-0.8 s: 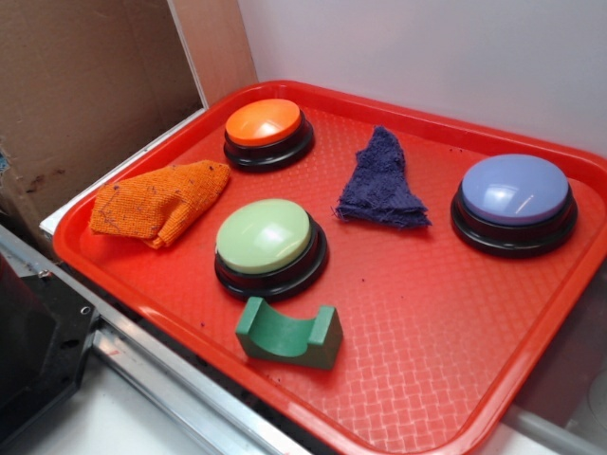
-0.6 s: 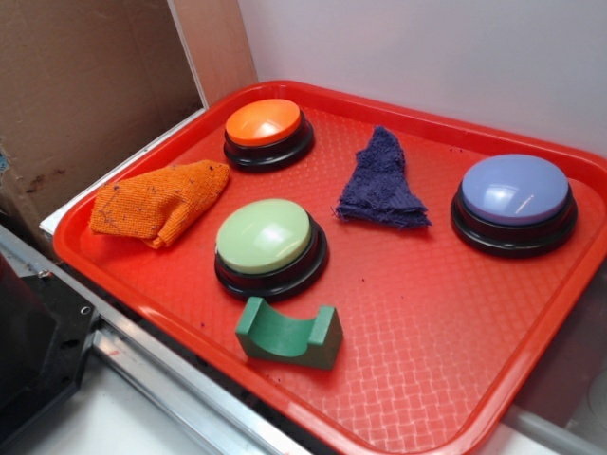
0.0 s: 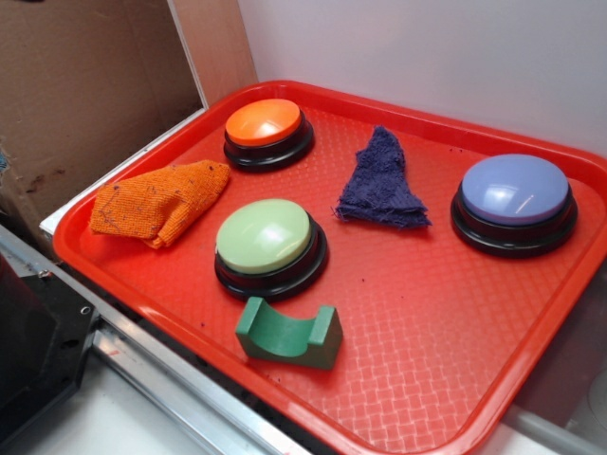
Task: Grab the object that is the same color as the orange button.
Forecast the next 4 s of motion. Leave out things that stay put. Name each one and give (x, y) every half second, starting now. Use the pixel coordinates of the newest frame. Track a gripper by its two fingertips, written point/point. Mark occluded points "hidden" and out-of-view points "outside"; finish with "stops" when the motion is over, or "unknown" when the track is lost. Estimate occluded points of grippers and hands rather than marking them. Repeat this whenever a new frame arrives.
orange cloth: (158, 201) (158, 201) (158, 201) (158, 201) (152, 163) (143, 115) (104, 33) hidden hidden
robot gripper: outside outside outside (159, 214)/(146, 195) (157, 182)/(144, 166) (154, 142)/(140, 130) (123, 58)/(109, 50) outside outside

